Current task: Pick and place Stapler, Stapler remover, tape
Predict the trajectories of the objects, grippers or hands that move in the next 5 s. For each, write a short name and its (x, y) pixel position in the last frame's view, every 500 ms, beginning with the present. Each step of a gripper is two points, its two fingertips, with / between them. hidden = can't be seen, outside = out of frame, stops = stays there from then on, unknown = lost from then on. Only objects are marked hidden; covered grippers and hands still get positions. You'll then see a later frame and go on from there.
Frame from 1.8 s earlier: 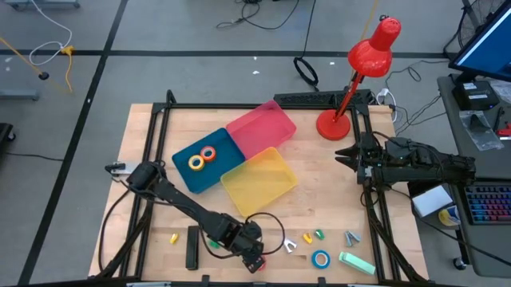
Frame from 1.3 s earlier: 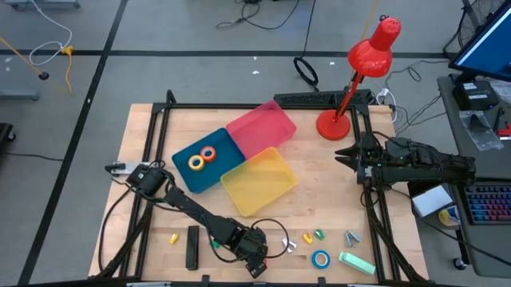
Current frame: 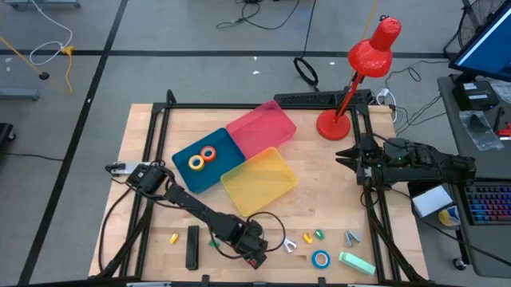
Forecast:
red tape roll: (252, 255) (239, 224) (234, 164) (231, 135) (225, 141) (221, 144) (220, 143) (220, 142) hidden hidden (220, 142)
robot's left gripper: (245, 250)/(246, 252) (238, 245)/(239, 246) (217, 155)/(218, 156) (215, 128)/(216, 129) (214, 142)/(215, 143) (216, 136)/(217, 137) (217, 138)/(218, 139) (214, 136)/(218, 141) (216, 137)/(221, 142) (227, 145)/(232, 151) (237, 170)/(241, 178)
robot's right gripper: (335, 159)/(336, 155) (335, 159)/(336, 155) (335, 159)/(336, 155) (335, 159)/(336, 155) (335, 159)/(336, 154) (335, 159)/(336, 154) (335, 159)/(336, 154) (335, 159)/(336, 154) (335, 159)/(336, 154) (331, 162)/(331, 158) (323, 190)/(320, 187)

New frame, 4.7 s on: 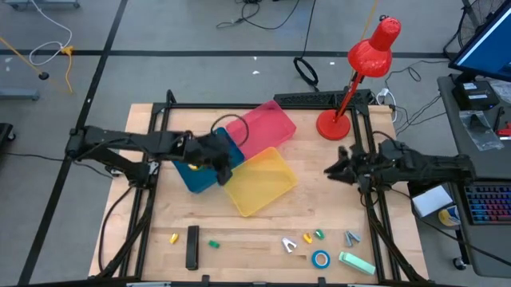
robot's left gripper: (234, 158)/(238, 164) (235, 175)/(238, 182) (235, 183)/(238, 190) (213, 169)/(214, 176) (197, 166)/(198, 172) stops
robot's right gripper: (326, 178)/(324, 174) (327, 195)/(322, 191) (322, 207)/(318, 202) (308, 214)/(306, 209) (311, 235)/(312, 231) (328, 253)/(332, 250) (335, 255)/(340, 254) (329, 256)/(334, 255) (327, 257)/(332, 256) stops

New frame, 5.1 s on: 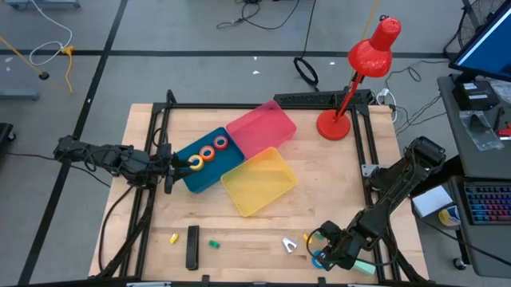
blue tape roll: (321, 259) (321, 259) (321, 259) (321, 259) (320, 260) (321, 260) (320, 255) (303, 235) (286, 214) (272, 196) (270, 189)
robot's left gripper: (195, 165)/(195, 172) (195, 165)/(195, 172) (195, 165)/(195, 172) (195, 165)/(195, 172) (195, 165)/(195, 172) (195, 162)/(196, 169) (195, 162)/(196, 169) (196, 158)/(197, 164) (200, 158)/(199, 162) (224, 178)/(222, 183) (246, 182)/(245, 188)
robot's right gripper: (326, 260)/(330, 257) (325, 259)/(333, 253) (324, 256)/(332, 250) (324, 257)/(332, 251) (326, 262)/(333, 255) (325, 255)/(332, 248) (328, 249)/(332, 247) (325, 253)/(326, 252) (296, 230)/(297, 229) (269, 186)/(269, 185) (267, 171)/(267, 170)

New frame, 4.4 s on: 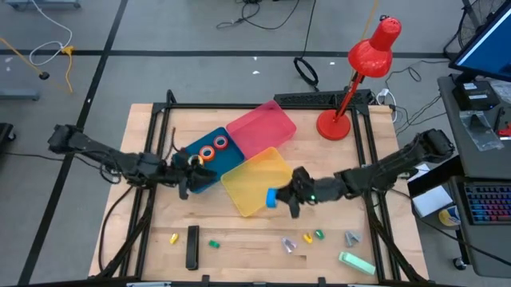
blue tape roll: (272, 198) (270, 190) (268, 183) (264, 177) (258, 176) (257, 177) hidden hidden hidden hidden (224, 157)
robot's left gripper: (219, 175)/(218, 180) (240, 182)/(239, 187) (260, 183)/(260, 188) (261, 178)/(261, 183) (261, 179)/(262, 184) (261, 185)/(261, 186) (245, 194)/(245, 195) (227, 171)/(228, 172) (220, 157)/(221, 158) (223, 159)/(225, 160) (224, 160)/(226, 161)
robot's right gripper: (271, 193)/(271, 191) (267, 172)/(268, 171) (266, 173)/(266, 172) (265, 173)/(265, 172) (257, 172)/(257, 171) (256, 173)/(257, 172) (260, 191)/(261, 187) (260, 192)/(260, 188) (259, 191)/(260, 187) stops

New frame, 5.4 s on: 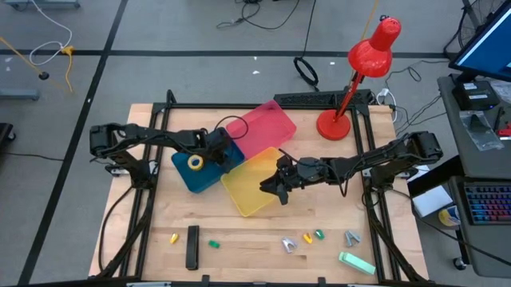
black stapler: (192, 247) (192, 247) (192, 247) (192, 247) (192, 247) (192, 247) (192, 247) (193, 247) (191, 246) (197, 240) (218, 230)
robot's left gripper: (224, 159)/(228, 162) (228, 159)/(234, 163) (224, 183)/(227, 189) (202, 230)/(210, 233) (188, 243)/(199, 243) (185, 243)/(195, 242) (185, 244)/(196, 242) (186, 247)/(197, 246) (181, 258)/(192, 258) (185, 258)/(191, 259) (215, 241)/(219, 242)
robot's right gripper: (259, 187)/(260, 184) (259, 188)/(260, 185) (261, 193)/(261, 189) (267, 193)/(267, 189) (289, 181)/(288, 177) (293, 181)/(293, 177) (293, 181)/(292, 177) (292, 176)/(292, 173) (292, 174)/(292, 171) stops

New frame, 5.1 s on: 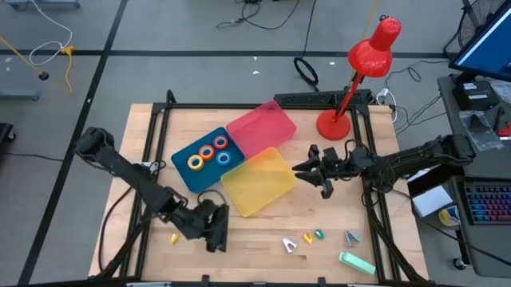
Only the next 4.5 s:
black stapler: (223, 228) (230, 211) (228, 211) (227, 210) (226, 209) (226, 207) (228, 204) stops
robot's left gripper: (220, 237)/(224, 239) (225, 218)/(229, 222) (222, 217)/(225, 222) (220, 213)/(223, 219) (218, 213)/(221, 218) (218, 210)/(221, 216) (222, 205)/(224, 211) (226, 203)/(227, 209) stops
robot's right gripper: (293, 173)/(292, 168) (267, 193)/(266, 186) (253, 196)/(250, 181) (237, 193)/(234, 176) (229, 196)/(226, 180) (229, 198)/(226, 182) (227, 201)/(224, 185) (230, 200)/(228, 187) (230, 197)/(229, 189) (230, 197)/(230, 190)

